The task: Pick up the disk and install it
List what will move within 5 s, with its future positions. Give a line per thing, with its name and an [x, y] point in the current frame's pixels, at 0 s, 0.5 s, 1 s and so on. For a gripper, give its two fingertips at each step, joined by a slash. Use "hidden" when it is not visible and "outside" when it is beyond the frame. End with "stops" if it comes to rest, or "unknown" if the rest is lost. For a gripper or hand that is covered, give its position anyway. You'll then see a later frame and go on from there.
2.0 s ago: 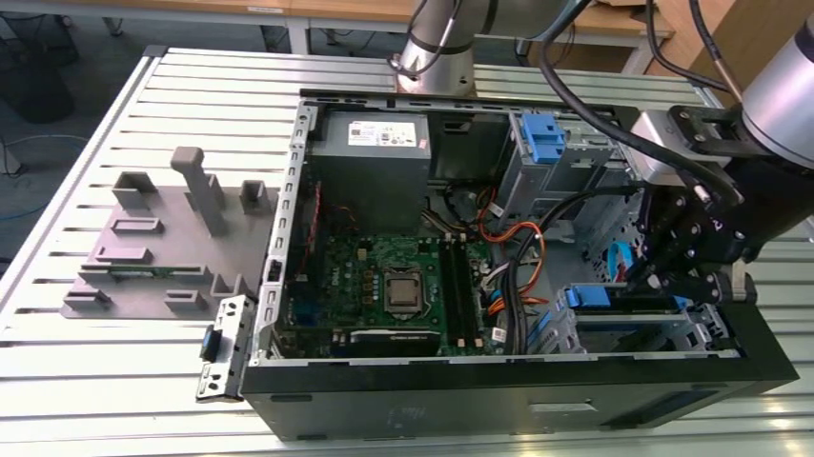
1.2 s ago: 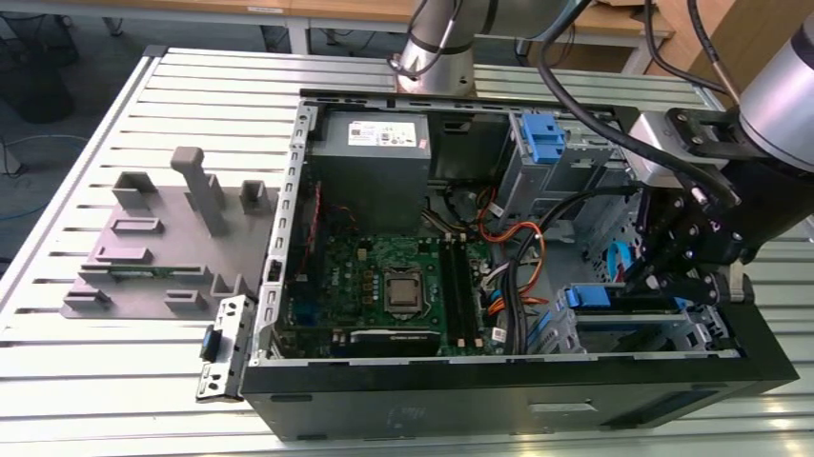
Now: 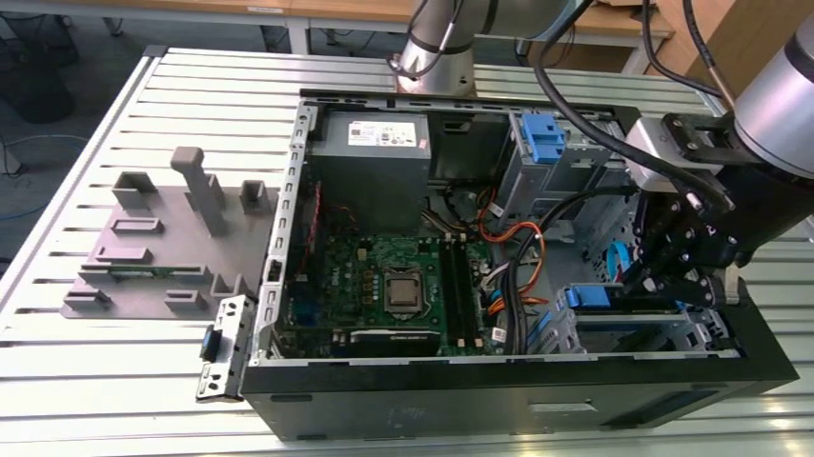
gripper: [625, 286]/[627, 292] [624, 286]/[626, 292] [623, 279]/[629, 298] [631, 270]/[638, 289] [635, 267]/[643, 286] [642, 267]/[650, 286] [645, 267]/[653, 286] [647, 265]/[654, 285] [651, 261]/[658, 281] stops

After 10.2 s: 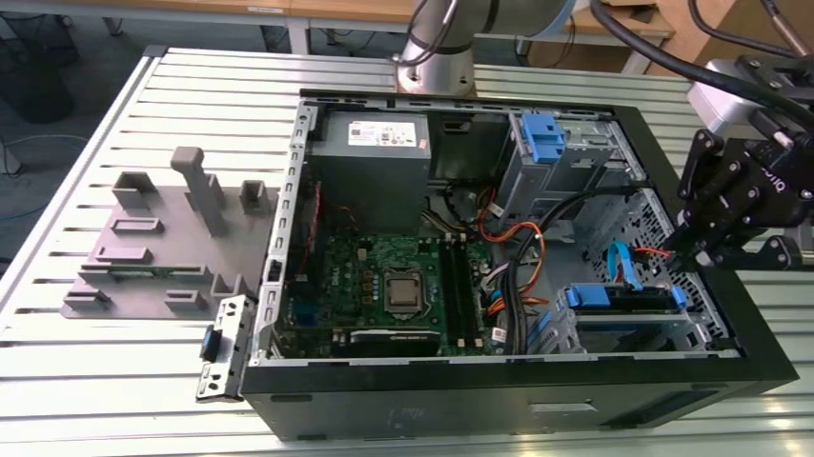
black power connector with orange wires: [677, 258] [677, 258] [678, 259] [676, 261] [674, 264] [672, 267] [669, 269] [665, 270] [661, 271] [655, 272] [654, 272]
gripper: [667, 250]/[675, 269] [669, 250]/[677, 268] [672, 250]/[680, 268] [670, 252]/[678, 270] [667, 256]/[676, 274] [666, 260]/[674, 278] [661, 262]/[670, 280] [657, 263]/[665, 281] [653, 263]/[661, 281] stops

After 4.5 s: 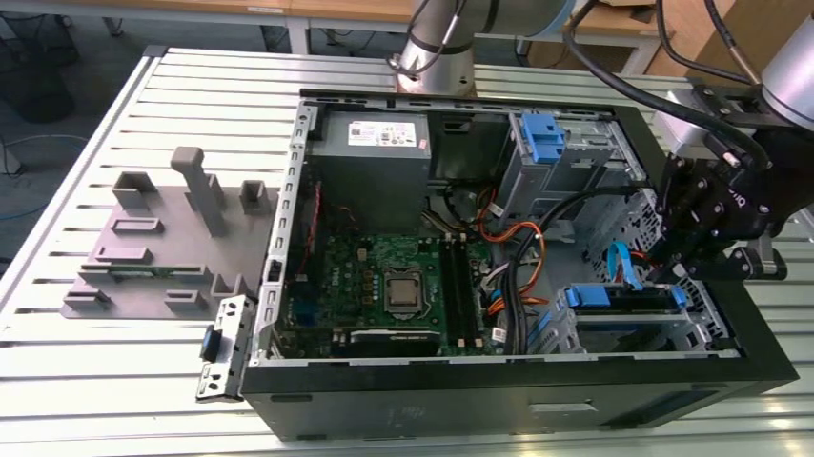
black power connector with orange wires: [655, 272] [654, 272] [653, 272] [653, 272] [654, 274] [655, 278] [656, 282] [657, 286] [658, 290] stops
gripper: [647, 264]/[655, 281] [647, 264]/[655, 281] [649, 268]/[653, 277] [649, 269]/[652, 275] [650, 271]/[653, 277] [651, 276]/[654, 282] [651, 279]/[654, 285] [652, 284]/[655, 290] stops

